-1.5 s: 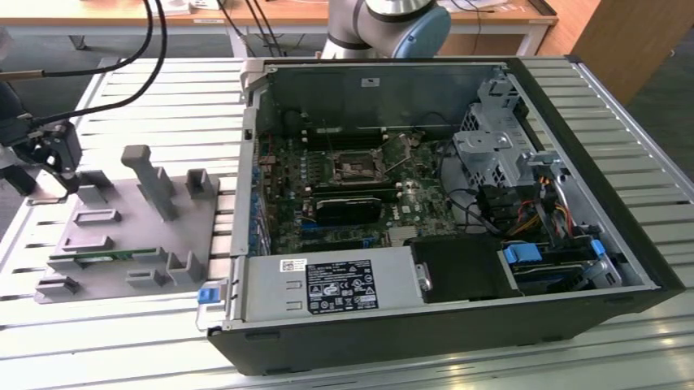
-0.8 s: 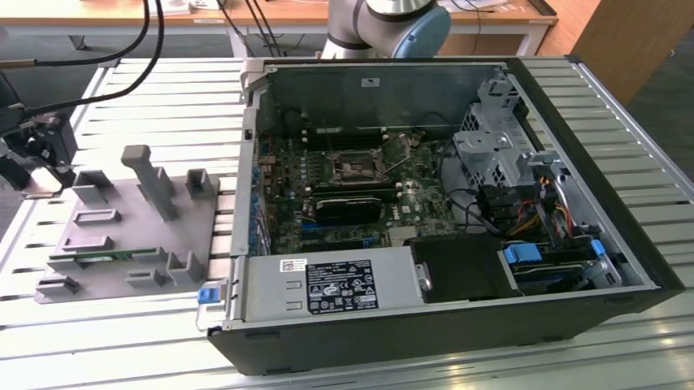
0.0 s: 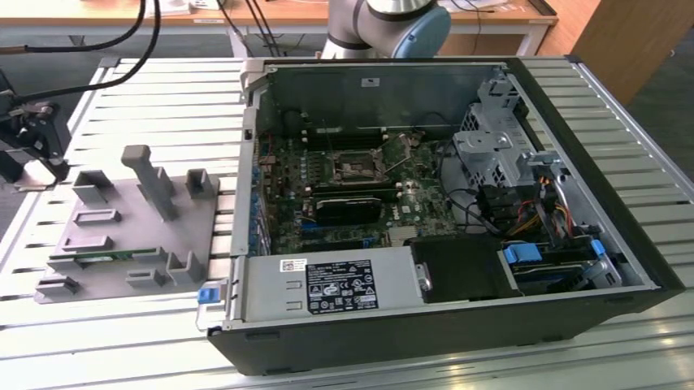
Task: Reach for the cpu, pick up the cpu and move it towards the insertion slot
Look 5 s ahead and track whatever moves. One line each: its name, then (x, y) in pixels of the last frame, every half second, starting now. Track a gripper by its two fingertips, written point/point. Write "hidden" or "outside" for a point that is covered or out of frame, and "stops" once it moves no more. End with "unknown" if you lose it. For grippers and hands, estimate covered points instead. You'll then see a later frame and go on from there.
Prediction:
square silver CPU: (35, 175) (30, 170) (25, 165) (21, 160) (16, 155) (9, 146) (3, 137) (1, 129) hidden hidden hidden
gripper: (65, 172)/(26, 174) (61, 167)/(21, 169) (58, 162)/(16, 164) (53, 157)/(12, 159) (48, 151)/(5, 153) (42, 144)/outside (34, 134)/outside (26, 126)/outside (20, 119)/outside (13, 110)/outside (4, 99)/outside

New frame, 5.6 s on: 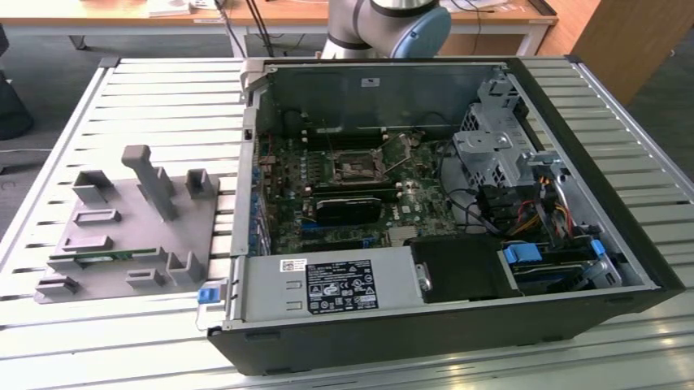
square silver CPU: hidden hidden (0, 97) (8, 97) (17, 96) (27, 96) (35, 96) (44, 96) (58, 95) (72, 94) (80, 94)
gripper: (4, 92)/outside (19, 92)/outside (31, 92)/outside (42, 91)/outside (53, 91)/(3, 93) (63, 91)/(13, 92) (71, 91)/(22, 92) (81, 91)/(32, 92) (91, 90)/(43, 92) (106, 90)/(58, 91) (115, 89)/(68, 91)

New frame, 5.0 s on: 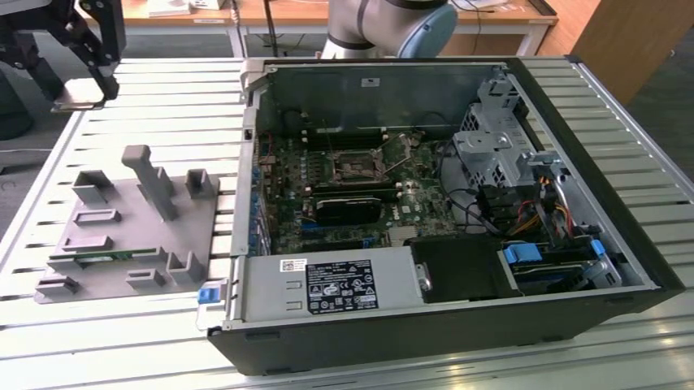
square silver CPU: (80, 94) (92, 94) (104, 93) (115, 93) (127, 92) (137, 92) (146, 91) (155, 91) (163, 91) (172, 90) (180, 90)
gripper: (115, 89)/(68, 91) (127, 89)/(79, 90) (136, 89)/(90, 90) (146, 88)/(100, 90) (158, 88)/(112, 89) (168, 88)/(122, 89) (177, 88)/(131, 89) (185, 87)/(140, 89) (195, 87)/(150, 88) (203, 87)/(159, 88) (211, 87)/(167, 88)

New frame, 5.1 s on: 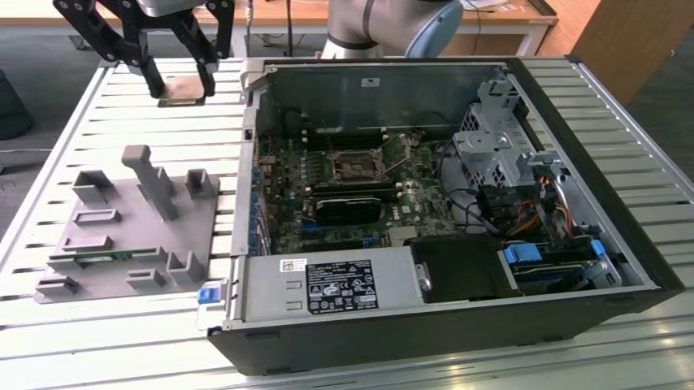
square silver CPU: (182, 90) (189, 90) (195, 90) (202, 90) (211, 89) (217, 89) (223, 89) (231, 88) (240, 88) (247, 87) (253, 87)
gripper: (213, 87)/(168, 88) (219, 86)/(175, 88) (226, 86)/(182, 88) (231, 86)/(188, 87) (238, 86)/(195, 87) (244, 86)/(201, 87) (250, 86)/(207, 87) (262, 85)/(219, 87) (268, 85)/(226, 86) (274, 85)/(232, 86) (280, 85)/(238, 86)

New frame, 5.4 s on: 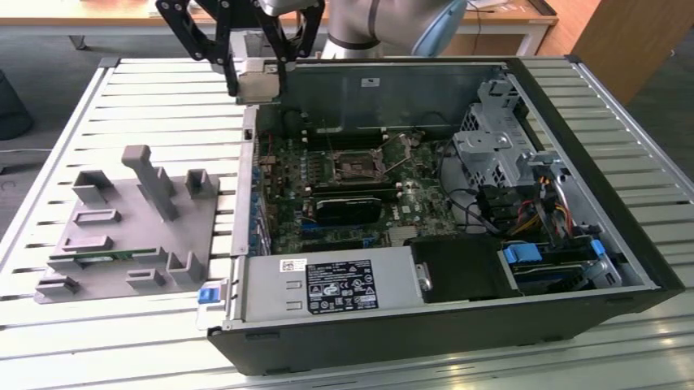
square silver CPU: (258, 87) (265, 86) (271, 85) (277, 84) (282, 82) (287, 80) (291, 78) (295, 76) (298, 75) (300, 74) (303, 72)
gripper: (284, 85)/(242, 86) (290, 85)/(248, 86) (296, 83)/(255, 84) (303, 81)/(262, 82) (308, 79)/(267, 80) (313, 77)/(272, 78) (316, 75)/(276, 76) (320, 73)/(280, 74) (322, 72)/(282, 73) stops

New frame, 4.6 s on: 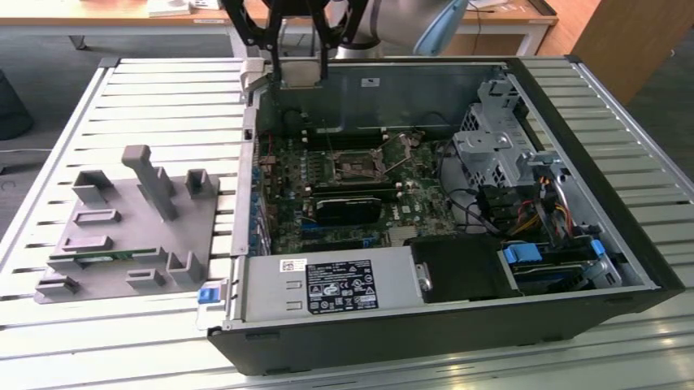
square silver CPU: (300, 74) (304, 72) (312, 71) (322, 69) (336, 69) (350, 69) (360, 68) (367, 66) (367, 61) stops
gripper: (324, 71)/(285, 72) (327, 70)/(288, 71) (334, 67)/(296, 68) (345, 67)/(308, 68) (358, 67)/(322, 68) (370, 67)/(335, 68) (380, 66)/(346, 67) (386, 65)/(353, 66) (386, 60)/(353, 61) stops

